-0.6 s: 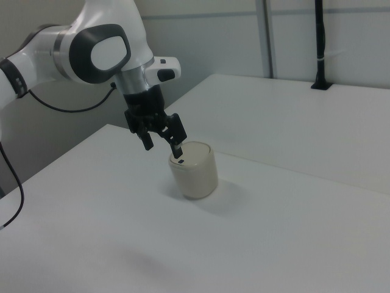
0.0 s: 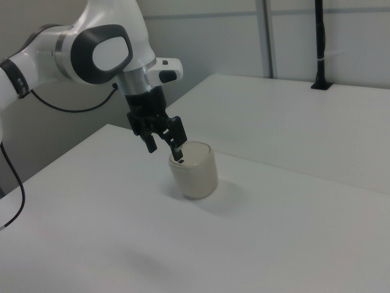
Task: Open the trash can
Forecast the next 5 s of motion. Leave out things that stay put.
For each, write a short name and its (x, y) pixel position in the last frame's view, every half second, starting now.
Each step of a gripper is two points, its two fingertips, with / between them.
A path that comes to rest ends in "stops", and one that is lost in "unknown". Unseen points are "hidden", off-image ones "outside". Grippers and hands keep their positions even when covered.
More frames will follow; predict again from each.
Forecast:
cream trash can lid: (190, 154) (190, 154) (190, 154) (190, 154) (190, 154) (190, 154) (190, 154) (190, 154) (189, 154) (190, 151) (192, 143)
gripper: (179, 158)/(155, 151) (173, 158)/(164, 155) (167, 158)/(167, 158) (175, 153)/(175, 153) (176, 151)/(176, 151) (180, 153)/(179, 153) (183, 161)/(183, 161) (187, 160)/(187, 160) (185, 160)/(185, 160) (185, 160)/(184, 160) (178, 150)/(178, 150)

